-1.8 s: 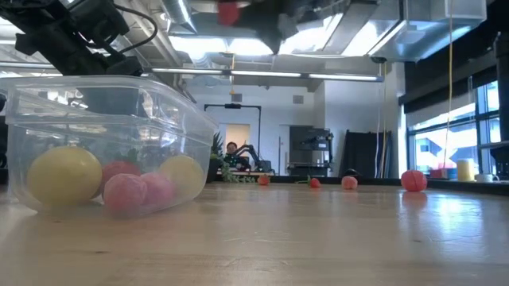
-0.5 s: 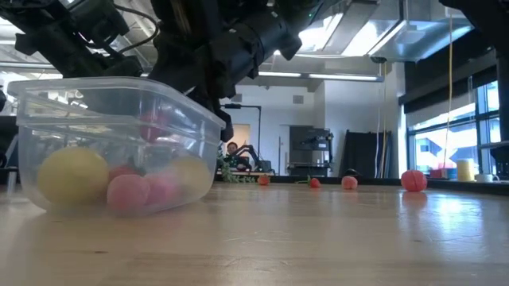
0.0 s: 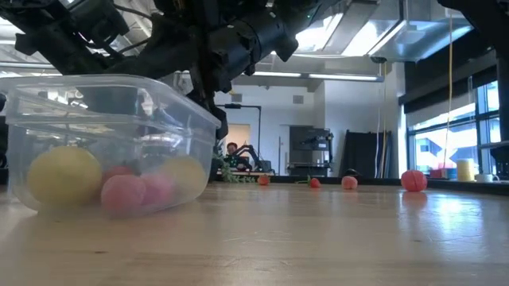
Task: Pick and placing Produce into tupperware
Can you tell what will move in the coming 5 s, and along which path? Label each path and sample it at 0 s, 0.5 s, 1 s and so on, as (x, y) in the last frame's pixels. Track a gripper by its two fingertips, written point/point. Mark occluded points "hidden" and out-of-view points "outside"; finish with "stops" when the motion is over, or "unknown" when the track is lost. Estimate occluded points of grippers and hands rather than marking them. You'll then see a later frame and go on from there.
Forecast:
clear plastic container: (111, 145) (245, 157) (249, 157) stops
yellow lemon: (64, 176) (227, 176) (240, 176) (251, 177) stops
robot's right gripper: (120, 86)/(141, 129) (164, 3)/(175, 47) (258, 26)/(267, 50) (355, 51)/(367, 58) (380, 124)/(402, 123) (400, 165)/(430, 162) (385, 165)/(413, 166) (386, 165)/(413, 165) (381, 165)/(415, 165) (388, 178)/(424, 176) (395, 194)/(425, 190)

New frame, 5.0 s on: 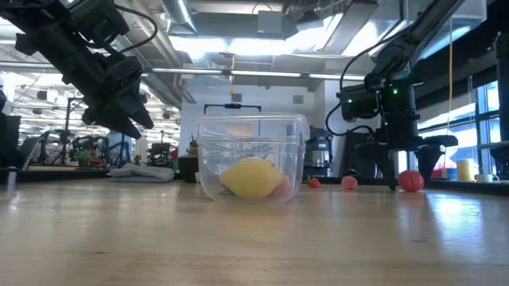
large round red fruit: (410, 181) (405, 181) (338, 118) (285, 102) (257, 144) (243, 156) stops
robot's right gripper: (395, 194)/(425, 190) (398, 193)/(416, 191) (347, 148)/(361, 153) (260, 88)/(271, 104) (240, 134)/(259, 151) (261, 102)/(279, 118) (315, 85)/(328, 84) (336, 125)/(353, 124) (347, 165)/(364, 161) (338, 175)/(356, 175) (338, 187)/(357, 187)

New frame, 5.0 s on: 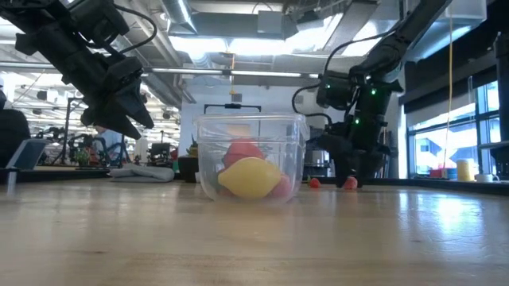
small pink peach: (349, 183) (346, 178) (324, 146) (279, 102) (278, 151) (280, 163) (283, 166) stops
robot's right gripper: (338, 187)/(357, 187) (343, 192)/(353, 192) (316, 151)/(320, 153) (269, 106)/(273, 111) (263, 130)/(272, 138) (249, 109)/(268, 131) (260, 64)/(279, 81) (308, 103)/(318, 106) (314, 158)/(317, 157) (308, 178)/(314, 175) (307, 181)/(317, 182)

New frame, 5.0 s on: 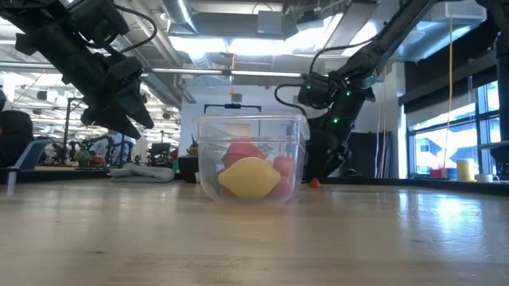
small red berry with stem: (314, 183) (314, 183) (315, 183) (316, 183) (281, 135) (262, 113) (269, 130) hidden hidden hidden hidden
robot's right gripper: (307, 181)/(317, 182) (307, 192)/(320, 194) (313, 194)/(320, 195) (312, 192)/(318, 193) (269, 131)/(274, 137) (254, 119)/(259, 125) (254, 125)/(261, 136) (250, 114)/(264, 136) (220, 51)/(235, 79) (248, 89)/(263, 97) (256, 122)/(271, 126)

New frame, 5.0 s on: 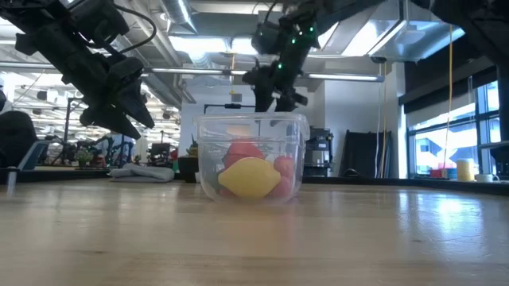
robot's right gripper: (256, 122)/(271, 126) (256, 148)/(269, 151) (257, 148)/(269, 151) (279, 154)/(271, 152) (276, 161)/(267, 158) (275, 167)/(264, 163) (276, 175)/(264, 171) (271, 175)/(261, 171) (278, 179)/(270, 175) (275, 178)/(270, 175) (272, 177)/(269, 175)

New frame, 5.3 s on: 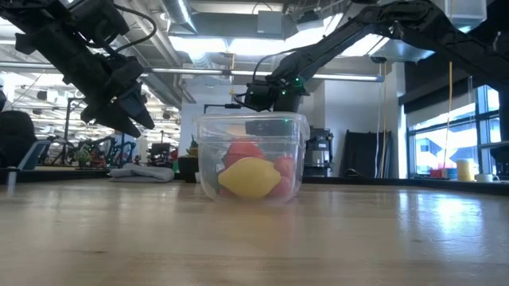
red strawberry with green leaves: hidden hidden (256, 119) (262, 97) (270, 147) (277, 164) stops
robot's left gripper: (140, 135)/(152, 128) (140, 135)/(152, 128) (140, 135)/(152, 128) (136, 139)/(148, 132) (134, 140)/(146, 134) (134, 140)/(146, 133) (164, 110)/(175, 95) (156, 50)/(161, 35) (128, 47)/(134, 36) (124, 65)/(130, 54) (125, 73)/(132, 62)
robot's right gripper: (271, 176)/(269, 175) (274, 175)/(274, 175) (267, 115)/(267, 115) (277, 91)/(277, 91) (286, 137)/(286, 137) (284, 121)/(283, 127) (259, 26)/(261, 41) (309, 3)/(312, 16) (351, 19)/(353, 34) (378, 31)/(378, 47) (384, 41)/(382, 57)

